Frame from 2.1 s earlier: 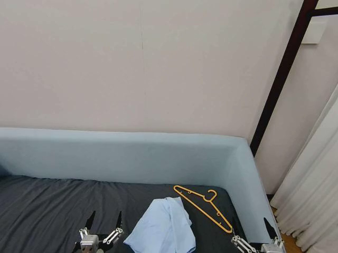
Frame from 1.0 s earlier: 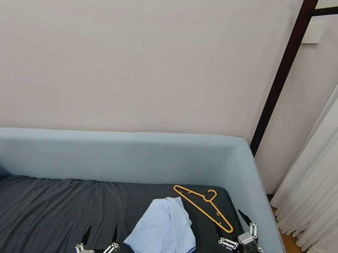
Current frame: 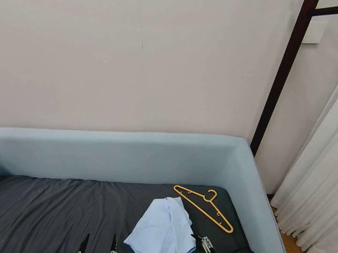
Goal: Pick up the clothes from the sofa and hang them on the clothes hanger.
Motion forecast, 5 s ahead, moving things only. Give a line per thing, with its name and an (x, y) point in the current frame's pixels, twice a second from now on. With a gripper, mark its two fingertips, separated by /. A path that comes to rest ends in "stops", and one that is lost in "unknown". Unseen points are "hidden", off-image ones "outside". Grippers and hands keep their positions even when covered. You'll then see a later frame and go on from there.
light blue shirt: (163, 229) (163, 229) (163, 229) (162, 229) (161, 228) (161, 228) (163, 220) (167, 212) (178, 192) (179, 188) (168, 195)
robot's left gripper: (89, 236)/(113, 235) (90, 235)/(114, 234) (89, 235)/(113, 234) (87, 237)/(111, 235) (86, 237)/(111, 235) (86, 238)/(111, 236) (90, 237)/(114, 235) (93, 235)/(117, 234) (94, 235)/(118, 234) (94, 235)/(117, 234) (97, 234)/(120, 234)
robot's right gripper: (193, 235)/outside (195, 242)/outside (186, 238)/outside (177, 233)/(176, 248) (172, 240)/(171, 245) (169, 239)/(169, 239) (170, 210)/(170, 210) (172, 174)/(172, 174) (181, 136)/(181, 136) (168, 87)/(168, 87) (201, 171)/(201, 172)

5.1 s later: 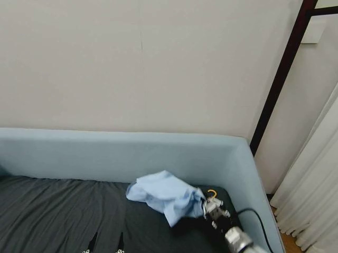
light blue shirt: (166, 196) (170, 206) (173, 216) stops
robot's left gripper: (97, 234)/(120, 234) (98, 236)/(121, 235) (96, 237)/(119, 236) (97, 235)/(120, 234) (97, 234)/(120, 233) (96, 235)/(119, 234) (89, 238)/(111, 233) (86, 235)/(107, 229) (80, 239)/(102, 233) (77, 241)/(99, 235) (76, 242)/(99, 235)
robot's right gripper: (200, 189)/(200, 189) outside outside outside outside (237, 243)/outside (211, 205)/(194, 220) (191, 201)/(175, 215) (165, 194)/(150, 207) (150, 194)/(137, 206) (152, 199)/(141, 212)

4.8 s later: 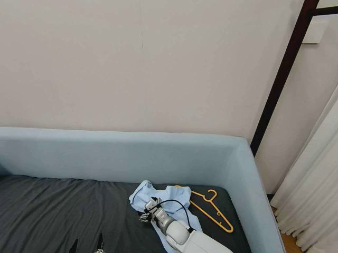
robot's left gripper: (77, 241)/(99, 235) (75, 243)/(97, 236) (74, 243)/(97, 236) (74, 241)/(97, 235) (82, 240)/(103, 233) (102, 223)/(115, 211) (121, 212)/(131, 200) (131, 206)/(140, 194) (138, 206)/(145, 195) (138, 203)/(141, 199) (137, 202)/(138, 201)
robot's right gripper: (152, 197)/(140, 209) (148, 201)/(138, 215) (146, 205)/(141, 212) (148, 208)/(148, 208) (158, 195)/(158, 195) (177, 194)/(177, 194) (187, 194)/(187, 194) (191, 197)/(191, 197) (193, 199)/(193, 199) (194, 199)/(194, 199) (196, 199)/(196, 199)

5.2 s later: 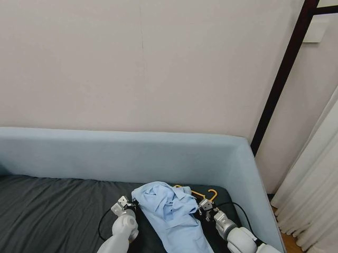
light blue shirt: (173, 217) (170, 207) (170, 181) (173, 163) (176, 155) (172, 162) (165, 184) (158, 207) (159, 218) (160, 227) (160, 226)
robot's left gripper: (133, 199)/(134, 199) (127, 166)/(128, 166) (119, 121)/(120, 121) (118, 94)/(118, 94) (126, 87)/(127, 87) (116, 109)/(117, 109) (96, 112)/(97, 112) (111, 141)/(112, 141) (121, 174)/(122, 174) (116, 203)/(117, 202) (112, 208)/(112, 208)
robot's right gripper: (196, 197)/(196, 197) (200, 175)/(200, 175) (218, 135)/(218, 135) (235, 112)/(235, 112) (230, 101)/(230, 101) (224, 120)/(224, 120) (233, 129)/(233, 129) (212, 156)/(212, 156) (208, 189)/(208, 189) (200, 223)/(200, 223) (200, 234)/(200, 234)

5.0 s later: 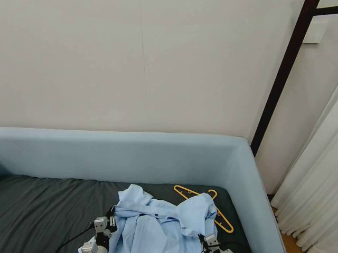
yellow plastic hanger: (204, 207) (204, 207) (204, 207) (204, 207) (204, 207) (204, 207) (204, 207) (204, 207) (204, 207) (204, 206) (205, 196)
robot's left gripper: (111, 208)/(112, 208) (111, 211)/(113, 211) (100, 214)/(113, 213) (101, 216)/(121, 218) (105, 221)/(126, 224) (107, 225)/(128, 228) (106, 230)/(127, 233) stops
robot's right gripper: (200, 234)/(200, 234) (211, 233)/(201, 238) (217, 229)/(199, 239) (217, 217)/(199, 223) (233, 195)/(216, 200) (238, 198)/(223, 204) (236, 198)/(222, 205) (232, 204)/(219, 211) (226, 211)/(215, 215) (219, 212)/(215, 213) (223, 204)/(220, 205)

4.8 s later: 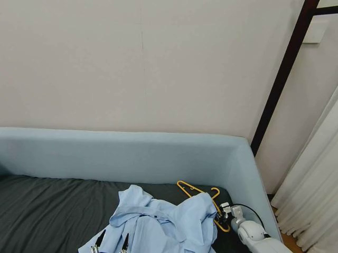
yellow plastic hanger: (205, 204) (205, 186) (205, 182) (204, 180) (202, 183) (195, 185) (196, 185) (196, 185) (196, 186) (195, 187) (195, 196)
robot's left gripper: (105, 231)/(126, 234) (106, 231)/(127, 234) (105, 229)/(126, 231) (103, 227)/(124, 228) (101, 227)/(121, 226) (101, 219)/(120, 218) (110, 210)/(126, 215) (118, 211)/(128, 214) (124, 209)/(124, 209) (123, 207)/(123, 207) (122, 196)/(122, 196)
robot's right gripper: (219, 210)/(216, 211) (226, 190)/(223, 192) (227, 181)/(224, 183) (226, 188)/(223, 190) (225, 191)/(222, 193) (219, 192)/(216, 195) (218, 192)/(215, 195) (220, 191)/(217, 194) (219, 193)/(216, 195) (219, 194)/(215, 197) (223, 203)/(219, 206)

